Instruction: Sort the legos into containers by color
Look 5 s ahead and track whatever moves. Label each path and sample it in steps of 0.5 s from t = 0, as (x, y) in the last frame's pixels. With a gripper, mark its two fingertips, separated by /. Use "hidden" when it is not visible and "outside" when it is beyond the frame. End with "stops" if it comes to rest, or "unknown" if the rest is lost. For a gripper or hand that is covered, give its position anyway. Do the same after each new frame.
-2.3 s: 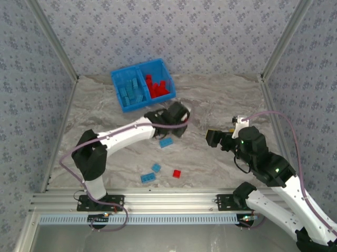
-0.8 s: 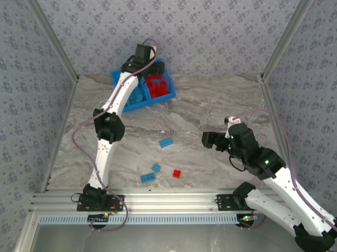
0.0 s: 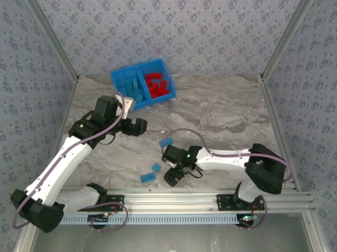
robot's left gripper: (126, 118)/(145, 123) (125, 121)/(143, 126) (125, 121)/(143, 125) (118, 124)/(137, 127) (114, 129)/(134, 132) (115, 130)/(134, 133) (117, 135)/(136, 136) (135, 148)/(152, 150) (156, 137)/(169, 145) (164, 140)/(169, 144) (158, 125)/(162, 128)
robot's right gripper: (171, 179)/(183, 166) (174, 179)/(178, 172) (171, 165)/(174, 161) (160, 97)/(165, 95) (152, 73)/(157, 74) (149, 68)/(158, 70) (149, 61)/(162, 63) (170, 114)/(186, 107) (195, 135)/(211, 130) (200, 137)/(218, 133) (193, 147)/(208, 138)

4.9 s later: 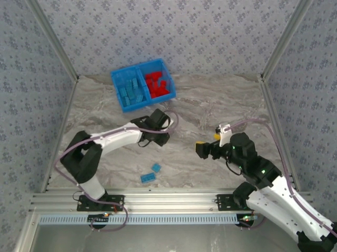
robot's left gripper: (161, 136)/(165, 138) (127, 82)/(131, 82) (129, 80)/(133, 80) (133, 85)/(140, 83) (132, 89)/(141, 87) (149, 153)/(159, 158) (150, 162)/(161, 168) (154, 165)/(158, 167) (135, 121)/(141, 122) (123, 75)/(128, 75) (119, 75)/(124, 75)
robot's right gripper: (196, 143)/(213, 136) (187, 153)/(200, 140) (187, 152)/(202, 140) (190, 148)/(206, 140) (187, 147)/(204, 139) (186, 144)/(202, 135) stops

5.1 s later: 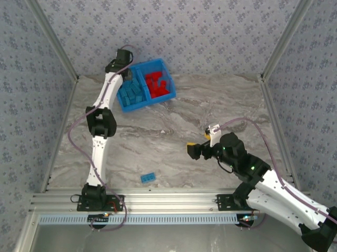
long blue lego brick: (148, 178) (148, 178) (148, 178) (148, 178) (148, 178) (148, 178) hidden hidden hidden (135, 94) (135, 96)
robot's left gripper: (118, 75)/(125, 75) (119, 69)/(128, 69) (142, 113)/(152, 117) (150, 155)/(157, 169) (149, 165)/(152, 181) (150, 174)/(151, 182) (151, 162)/(152, 167) (140, 101)/(145, 104) (130, 83)/(135, 83) (131, 86)/(140, 85) (120, 84)/(134, 81)
robot's right gripper: (188, 143)/(204, 135) (189, 143)/(205, 135) (190, 143)/(207, 135) (188, 145)/(204, 133) (191, 147)/(206, 135) (192, 147)/(207, 135) (192, 146)/(208, 135) (192, 146)/(208, 134) (193, 145)/(209, 135) (193, 145)/(209, 136) (200, 139)/(219, 132)

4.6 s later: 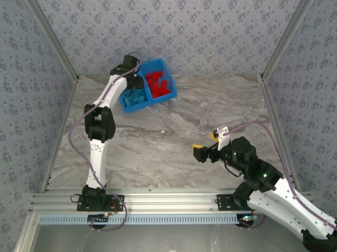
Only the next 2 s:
robot's left gripper: (131, 86)/(140, 85) (113, 82)/(129, 78) (99, 122)/(119, 121) (90, 135)/(110, 132) (95, 124)/(113, 121)
robot's right gripper: (193, 145)/(209, 136) (205, 137)/(226, 132) (239, 136)/(258, 142) (227, 123)/(245, 125) (225, 121)/(243, 122)

